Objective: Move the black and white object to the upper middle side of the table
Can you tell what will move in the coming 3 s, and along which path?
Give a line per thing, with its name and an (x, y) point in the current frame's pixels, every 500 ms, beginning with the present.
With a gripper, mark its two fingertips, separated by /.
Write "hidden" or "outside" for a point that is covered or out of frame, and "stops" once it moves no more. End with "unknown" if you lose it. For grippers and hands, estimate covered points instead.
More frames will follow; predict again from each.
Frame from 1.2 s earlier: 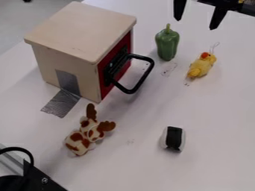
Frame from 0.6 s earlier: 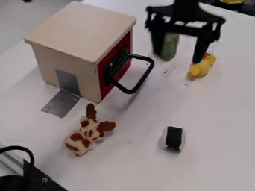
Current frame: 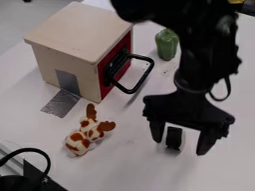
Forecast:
black and white toy sushi: (173, 139) (174, 139) (179, 139) (184, 140) (198, 108) (215, 75) (218, 77)
black robot gripper: (158, 142)/(200, 155) (157, 144)/(193, 157) (164, 141)/(195, 153) (170, 139)/(197, 148) (185, 108)/(211, 114) (202, 75)/(227, 80) (206, 79)/(228, 83)

